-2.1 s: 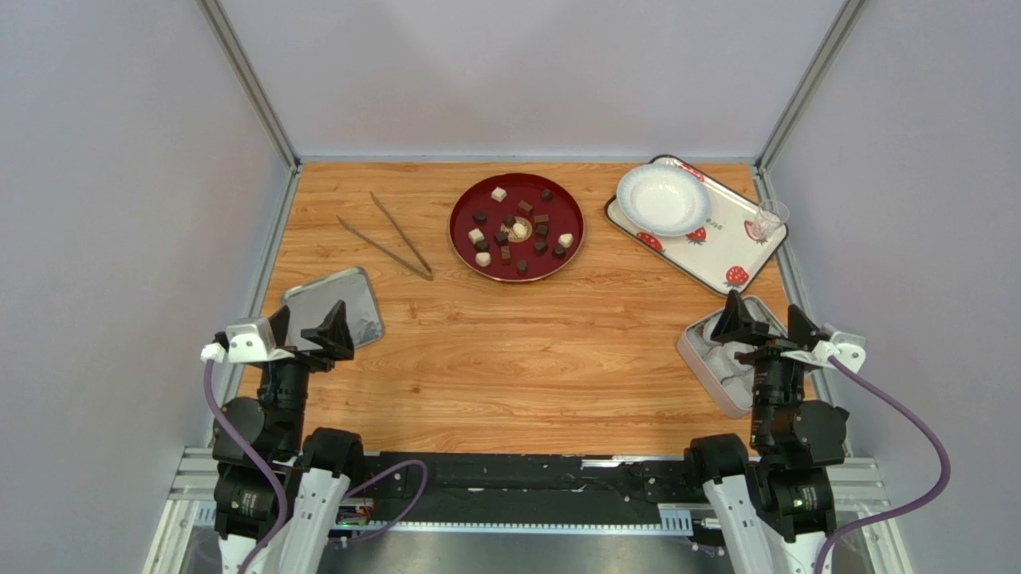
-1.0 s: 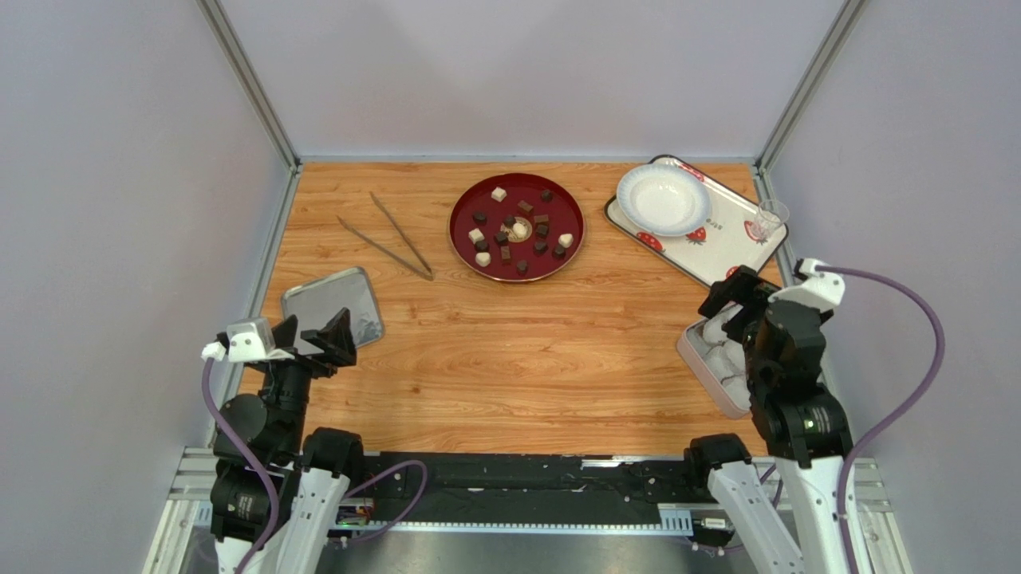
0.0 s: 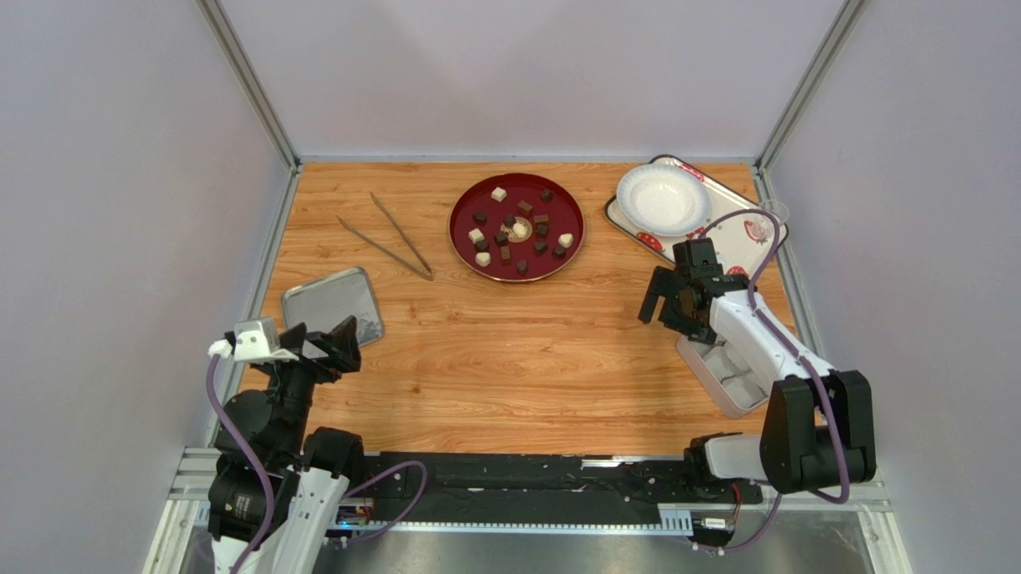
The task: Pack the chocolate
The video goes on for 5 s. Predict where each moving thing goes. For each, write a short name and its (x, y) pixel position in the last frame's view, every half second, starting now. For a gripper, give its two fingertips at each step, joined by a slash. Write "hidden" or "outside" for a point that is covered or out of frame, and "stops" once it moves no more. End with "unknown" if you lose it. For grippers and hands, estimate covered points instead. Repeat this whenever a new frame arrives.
square tin with paper cups: (735, 356) (670, 351) (566, 342) (544, 339) (536, 338) (500, 340) (478, 340) (479, 340) (456, 340) (440, 340) (440, 340)
robot's left gripper: (305, 322)/(352, 315) (305, 322)/(352, 315) (306, 322)/(353, 316) (306, 322)/(353, 316) (307, 322)/(354, 316) (307, 322)/(354, 316) (308, 321)/(355, 315) (332, 301)/(377, 291) (343, 285)/(386, 274) (344, 247)/(384, 228) (355, 237)/(387, 221)
robot's right gripper: (646, 321)/(687, 335) (579, 331)/(620, 332) (442, 368)/(478, 349) (538, 320)/(581, 314) (565, 336)/(604, 341) (479, 383)/(517, 377) (493, 350)/(531, 341) (511, 335)/(544, 327) (469, 334)/(496, 322) (499, 305)/(531, 294) (540, 309)/(576, 300)

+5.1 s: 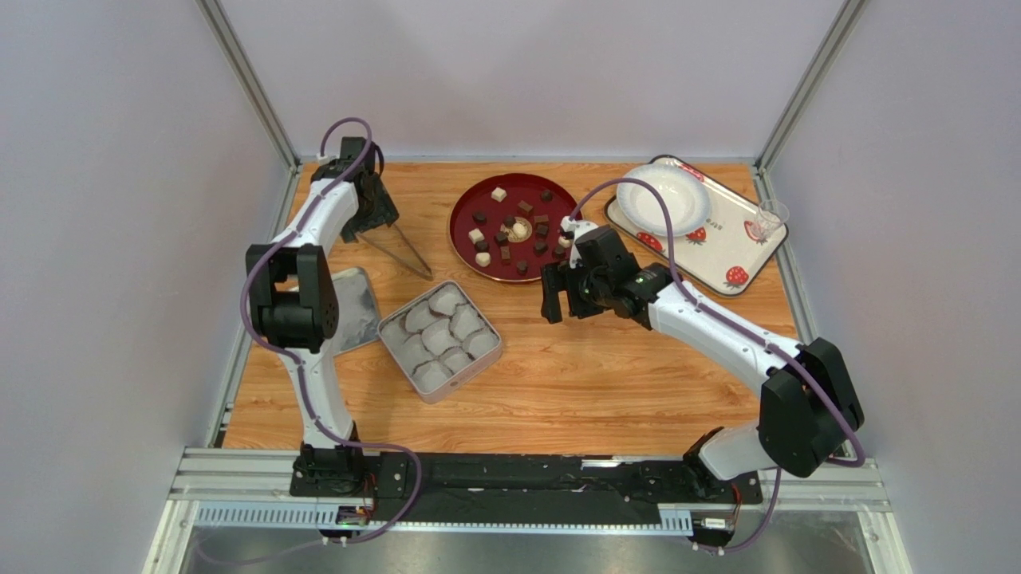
metal tongs: (391, 239) (393, 243) (392, 227) (406, 220) (442, 242) (455, 244) (464, 241) (472, 244) (483, 238) (478, 240) (474, 247)
robot's left gripper: (356, 239)/(385, 224) (364, 249)/(380, 240) (375, 237)/(375, 237) (375, 187)/(375, 187) (426, 238)/(426, 238) (444, 243)/(444, 243) (455, 239)/(455, 239) (451, 249)/(458, 244) (440, 248)/(461, 237) (457, 243)/(481, 230) (453, 249)/(479, 233)
robot's right gripper: (543, 312)/(579, 303) (549, 320)/(585, 311) (551, 324)/(587, 315) (538, 309)/(571, 303) (502, 309)/(530, 300) (473, 316)/(497, 304) (475, 313)/(484, 308) (490, 313)/(497, 308) (506, 313)/(515, 308) stops

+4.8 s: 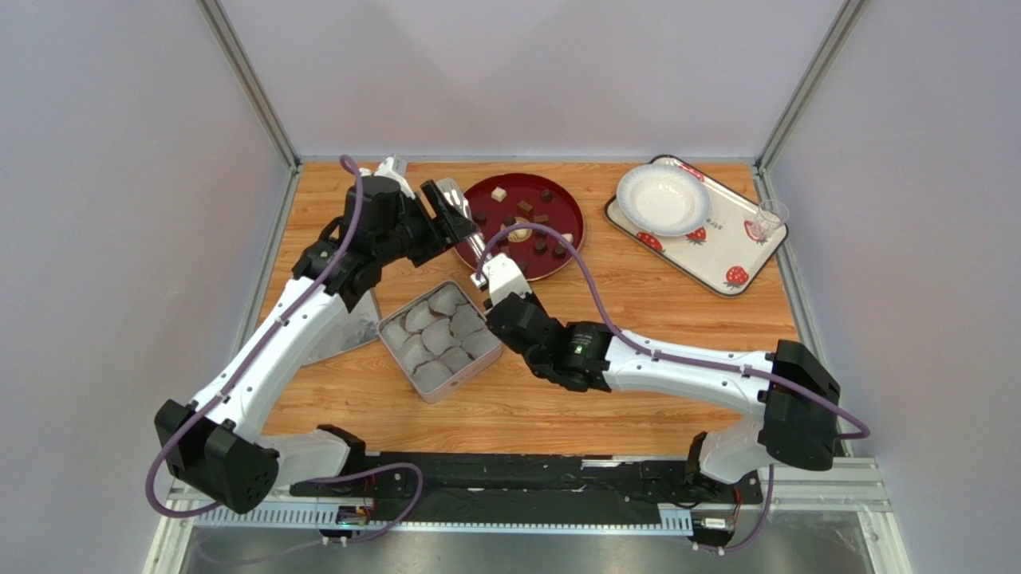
metal tongs: (474, 244) (474, 249) (477, 250) (477, 253) (475, 255) (475, 254) (483, 242) (496, 239) (506, 245) stops
robot's left gripper: (452, 243)/(478, 228) (452, 247)/(477, 232) (425, 219)/(457, 200) (431, 217)/(461, 200) (429, 219)/(455, 206) (432, 216)/(453, 205) (439, 203)/(458, 191) (449, 194)/(465, 183) (462, 202)/(476, 190) stops
robot's right gripper: (510, 313)/(519, 307) (510, 311)/(519, 305) (511, 311)/(520, 305) (510, 313)/(519, 307) (509, 314)/(518, 308) (503, 319)/(520, 307) (491, 318)/(529, 293) (512, 295)/(544, 283) (495, 284)/(522, 271) (488, 275)/(509, 264) (484, 274)/(503, 264)

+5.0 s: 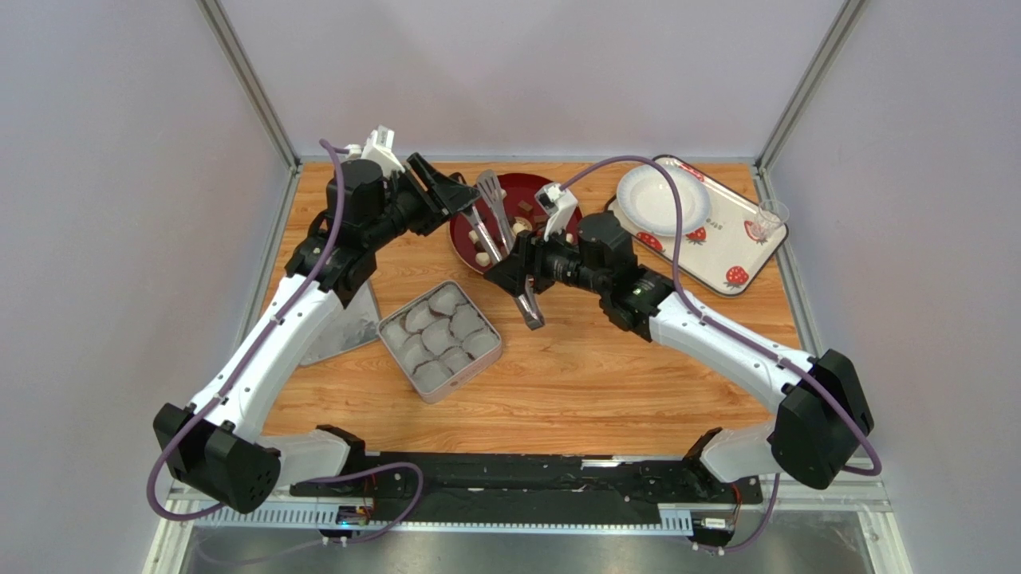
metal tongs: (503, 249) (500, 254) (510, 266) (534, 270) (553, 263) (557, 265) (551, 270) (549, 255) (549, 265) (549, 278) (550, 279)
robot's left gripper: (464, 203)/(479, 191) (464, 205)/(478, 194) (436, 228)/(463, 211) (409, 246)/(445, 236) (318, 245)/(372, 238) (304, 260)/(359, 252) stops
robot's right gripper: (484, 274)/(503, 264) (487, 273)/(496, 268) (502, 291)/(511, 286) (530, 289)/(541, 284) (562, 278)/(573, 272) (558, 286)/(573, 278) (554, 289)/(571, 280) (555, 257)/(574, 250) (548, 288)/(567, 281) (546, 296)/(563, 289) (553, 297)/(560, 294)

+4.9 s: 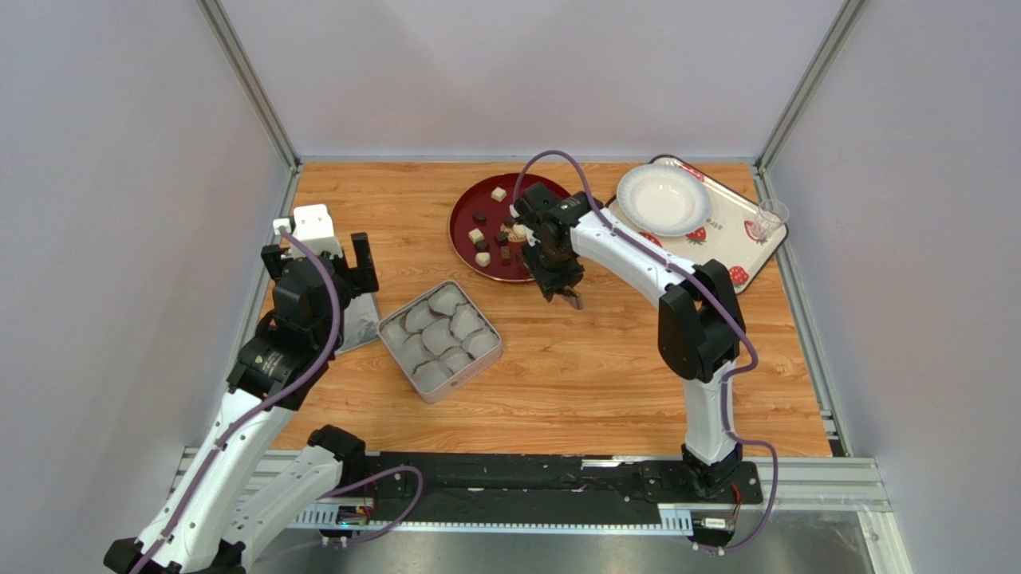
metal tongs: (549, 281) (552, 276) (555, 271) (555, 262) (543, 260) (531, 266) (527, 275) (529, 277) (521, 280) (500, 338) (487, 373)
brown rectangular chocolate: (504, 252) (504, 252) (504, 252) (504, 252) (504, 252) (504, 252) (504, 252) (504, 252) (483, 250) (448, 319) (428, 363)
dark square chocolate: (525, 265) (481, 265) stops
robot's right gripper: (550, 298)/(562, 292) (555, 292)/(560, 290) (558, 291)/(562, 289) (558, 283)/(568, 278) (546, 281)/(562, 274) (528, 283)/(548, 276) (526, 292)/(540, 286) (532, 294)/(539, 290) (526, 298)/(533, 294) (505, 349)/(510, 342) (495, 387)/(499, 380)

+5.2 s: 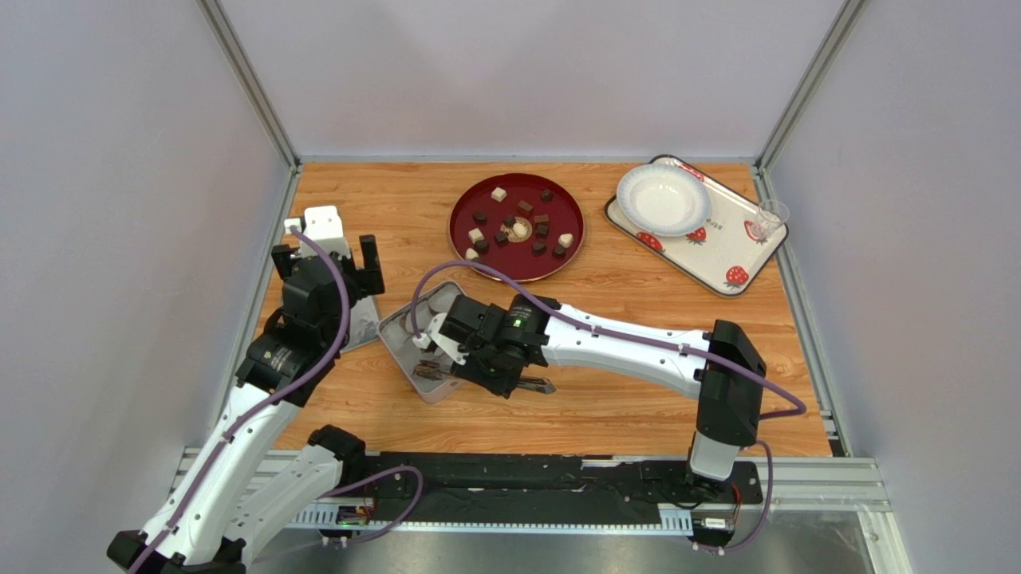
metal tongs: (485, 378) (485, 378) (485, 378) (500, 324) (552, 261) (568, 257) (564, 265) (563, 269) (554, 274) (527, 282) (482, 337)
dark round chocolate: (539, 247) (539, 247) (539, 247) (539, 247) hidden (539, 247) (539, 247) (539, 247) (526, 249) (488, 254) (427, 315)
robot's right gripper: (497, 391)/(500, 383) (495, 396)/(500, 384) (496, 393)/(501, 380) (505, 343)/(510, 334) (557, 273)/(566, 268) (569, 274)/(580, 269) (561, 278)/(577, 272) (560, 285)/(574, 279) (562, 283)/(569, 280) (536, 286)/(543, 281) (490, 352)/(495, 345)

